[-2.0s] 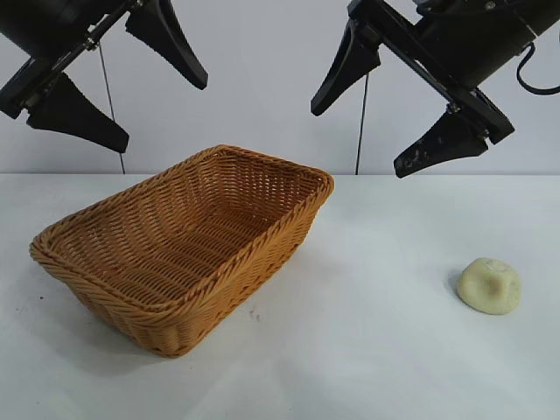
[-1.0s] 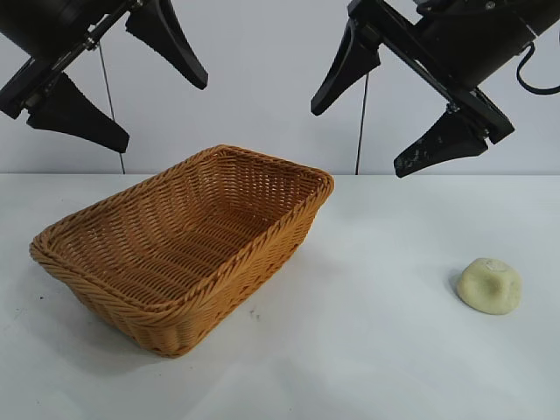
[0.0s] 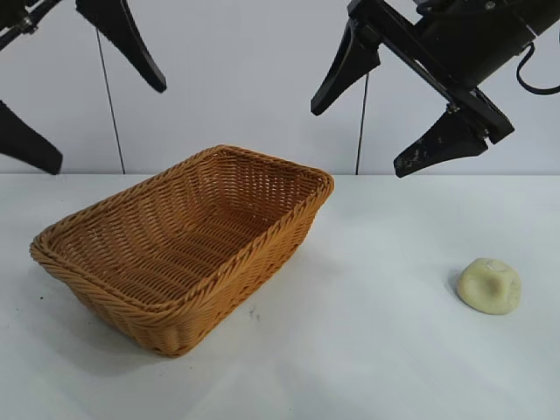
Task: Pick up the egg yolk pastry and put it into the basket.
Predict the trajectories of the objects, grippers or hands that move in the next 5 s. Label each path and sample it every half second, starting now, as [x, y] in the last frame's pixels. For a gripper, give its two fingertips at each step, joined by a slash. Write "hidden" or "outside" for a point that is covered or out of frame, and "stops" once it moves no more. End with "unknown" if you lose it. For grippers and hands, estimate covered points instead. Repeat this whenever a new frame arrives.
brown wicker basket: [182, 247] [182, 247] [182, 247] [182, 247] [182, 247] [187, 245] [211, 230] [236, 214] [238, 220] [267, 235] [269, 254]
robot's left gripper: [77, 150]/[147, 97] [16, 172]/[93, 124] [32, 244]/[108, 194] [79, 314]/[144, 270] [69, 327]/[129, 284] [92, 318]/[120, 297] [101, 306]/[111, 298] [121, 243]/[130, 237] [109, 231]/[119, 227] [143, 236]/[152, 232] [149, 257]/[158, 254]

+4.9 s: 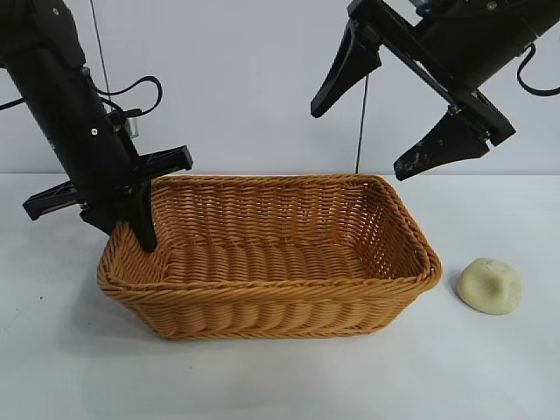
robot's left gripper: [149, 258]/[157, 256] [153, 251]/[162, 248] [134, 251]/[185, 236] [104, 163]/[160, 154] outside/[35, 140] outside/[33, 133] outside outside stops
robot's right gripper: [331, 136]/[385, 176] [331, 136]/[385, 176] [331, 136]/[385, 176] [331, 136]/[385, 176] [331, 135]/[385, 176] [331, 135]/[385, 176] [332, 136]/[385, 176] [332, 136]/[385, 176] [332, 136]/[385, 176] [332, 136]/[385, 176] [344, 132]/[400, 168]

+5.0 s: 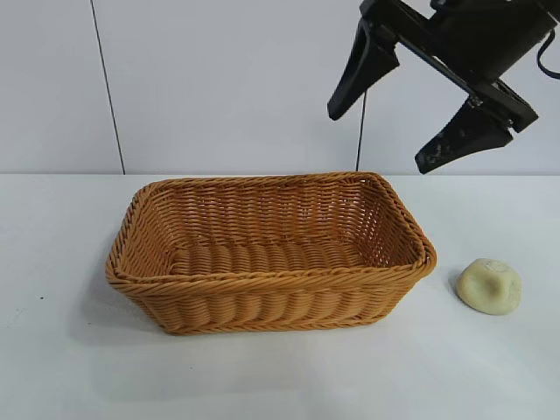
pale yellow egg yolk pastry: [488, 286] [488, 286] [488, 286] [488, 286] [488, 285] [493, 258] [500, 164] [454, 130] [358, 132] [278, 184] [274, 239]
robot's right gripper: [348, 135]/[405, 170] [460, 192]/[532, 202] [512, 203]/outside [470, 269]/[534, 286] [472, 301]/[519, 314] [492, 294]/[504, 297] [513, 173]/[525, 176] [463, 141]/[474, 148] [358, 134]/[369, 139] [268, 192]/[279, 197] [263, 238]/[284, 246]

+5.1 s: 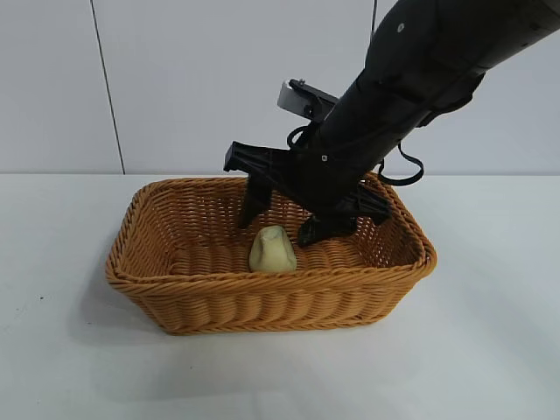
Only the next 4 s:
robot's right gripper: [256, 236]/[290, 248] [237, 204]/[294, 216] [309, 141]/[368, 136] [467, 126]/[528, 124] [538, 136]/outside outside outside outside outside

